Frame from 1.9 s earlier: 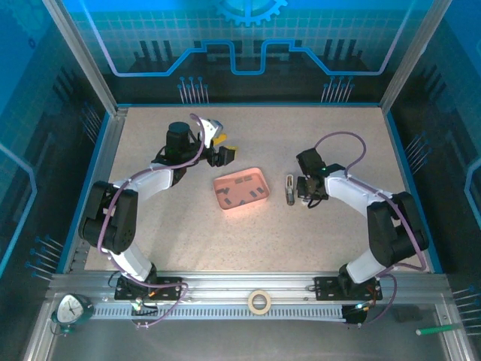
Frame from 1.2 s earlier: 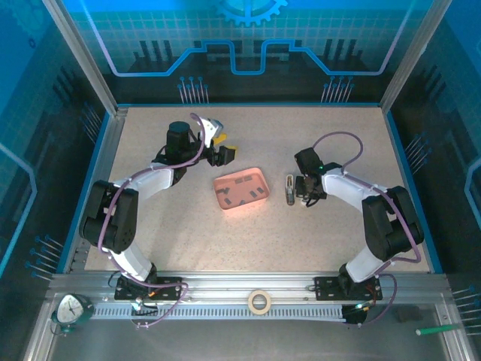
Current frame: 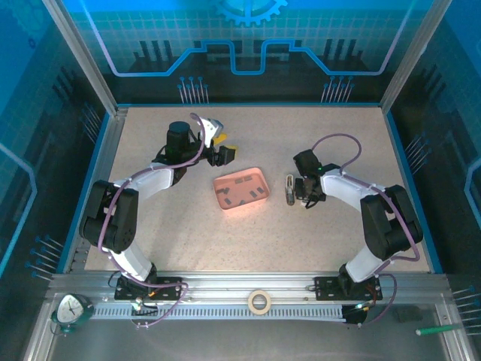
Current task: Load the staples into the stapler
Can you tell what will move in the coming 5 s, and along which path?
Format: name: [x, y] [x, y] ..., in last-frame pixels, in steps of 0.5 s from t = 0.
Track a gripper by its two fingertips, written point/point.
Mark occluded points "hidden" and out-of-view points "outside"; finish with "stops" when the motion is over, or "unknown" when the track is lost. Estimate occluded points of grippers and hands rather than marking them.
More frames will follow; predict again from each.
robot's left gripper: [226, 138]/[237, 149] [226, 136]/[237, 147] [231, 131]/[244, 141] [250, 148]/[261, 153] [272, 159]/[282, 162] [281, 166]/[290, 168] [285, 172]/[293, 174] [287, 176]/[295, 178] [291, 176]/[297, 178] [291, 185]/[297, 187] [289, 178]/[296, 181]
robot's right gripper: [303, 194]/[308, 195] [308, 184]/[317, 186] [304, 193]/[312, 199] [296, 207]/[301, 214] [296, 207]/[299, 214] [294, 210]/[296, 215] [294, 210]/[296, 215] [294, 210]/[296, 214] [294, 210]/[296, 214] [294, 209]/[296, 213] [301, 193]/[304, 199]

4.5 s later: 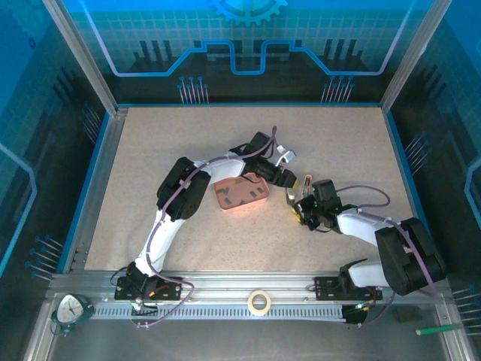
robot's left gripper: [291, 185]/[297, 187] [289, 178]/[296, 180] [271, 153]/[280, 155] [263, 154]/[273, 155] [260, 155]/[269, 155] [255, 152]/[265, 152] [251, 153]/[261, 153] [249, 153]/[259, 153] [248, 154]/[258, 153] [249, 145]/[259, 144] [257, 139]/[267, 138]
robot's right gripper: [294, 209]/[296, 213] [301, 193]/[304, 199] [296, 192]/[300, 198] [293, 190]/[297, 197] [294, 197]/[297, 202] [293, 199]/[295, 202] [293, 198]/[296, 202] [295, 192]/[299, 197] [292, 197]/[297, 203] [295, 184]/[302, 191] [309, 174]/[315, 182]

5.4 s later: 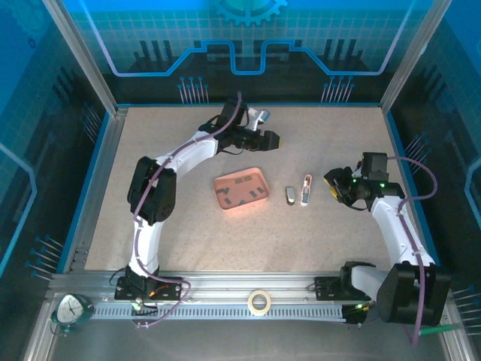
robot's left gripper: [271, 147]/[280, 146] [293, 159]/[302, 159] [304, 168]/[313, 168] [308, 172]/[316, 172] [313, 173]/[320, 174] [311, 179]/[317, 180] [311, 178]/[317, 180] [308, 185]/[314, 187] [305, 177]/[313, 180] [287, 162]/[299, 164] [278, 163]/[291, 165]
robot's right gripper: [325, 179]/[330, 188] [316, 202]/[318, 209] [311, 204]/[313, 210] [310, 202]/[312, 207] [309, 203]/[311, 208] [310, 202]/[312, 206] [311, 199]/[313, 204] [316, 194]/[318, 200] [318, 186]/[323, 193] [310, 194]/[315, 201] [309, 197]/[314, 204]

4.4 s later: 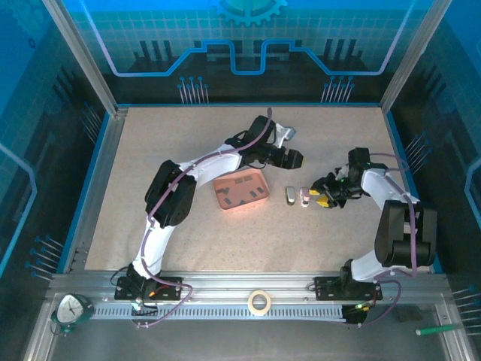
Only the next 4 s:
robot's left gripper: [290, 161]/[302, 164] [279, 164]/[292, 166] [276, 161]/[289, 163] [273, 160]/[286, 161] [270, 160]/[283, 161] [230, 138]/[250, 141] [161, 159]/[188, 156] [153, 161]/[180, 160] [151, 176]/[176, 174]
robot's right gripper: [310, 193]/[316, 200] [309, 196]/[315, 203] [308, 197]/[314, 204] [308, 199]/[312, 204] [309, 200]/[314, 205] [319, 168]/[334, 176] [323, 171]/[347, 174] [313, 169]/[337, 167] [310, 168]/[335, 164]

